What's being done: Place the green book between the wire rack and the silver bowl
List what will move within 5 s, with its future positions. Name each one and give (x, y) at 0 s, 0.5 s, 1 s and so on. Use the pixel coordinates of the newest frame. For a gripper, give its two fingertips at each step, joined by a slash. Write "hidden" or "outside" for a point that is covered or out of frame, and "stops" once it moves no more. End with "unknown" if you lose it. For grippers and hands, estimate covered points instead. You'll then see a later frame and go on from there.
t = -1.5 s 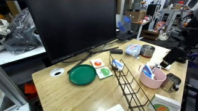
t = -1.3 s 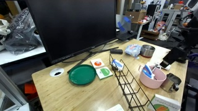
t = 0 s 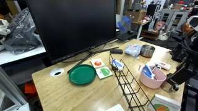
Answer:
green and white vegetables book: (164, 105) (164, 105) (164, 105) (164, 105) (164, 105) (163, 104) (162, 99) (160, 73) (158, 46) (157, 47) (155, 48)
black robot gripper: (170, 84)/(169, 75) (169, 85)/(169, 76) (173, 102)/(174, 87) (167, 106)/(169, 93) (161, 110)/(164, 98) (160, 103)/(162, 98) (159, 98)/(161, 93) (157, 69)/(160, 67) (156, 41)/(158, 40) (155, 42)/(158, 42) (154, 43)/(158, 43)

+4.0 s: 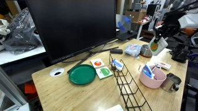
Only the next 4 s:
green and white vegetables book: (158, 46) (157, 47) (155, 48) (148, 49) (148, 49) (143, 51) (139, 54) (137, 56) (137, 56)
black robot gripper: (156, 41)/(158, 40) (155, 42)/(158, 42) (154, 43)/(158, 43) (148, 44)/(152, 45) (148, 44)/(152, 45) (144, 46)/(147, 47) (140, 49)/(142, 52) (138, 51)/(140, 54) (136, 51)/(142, 55)

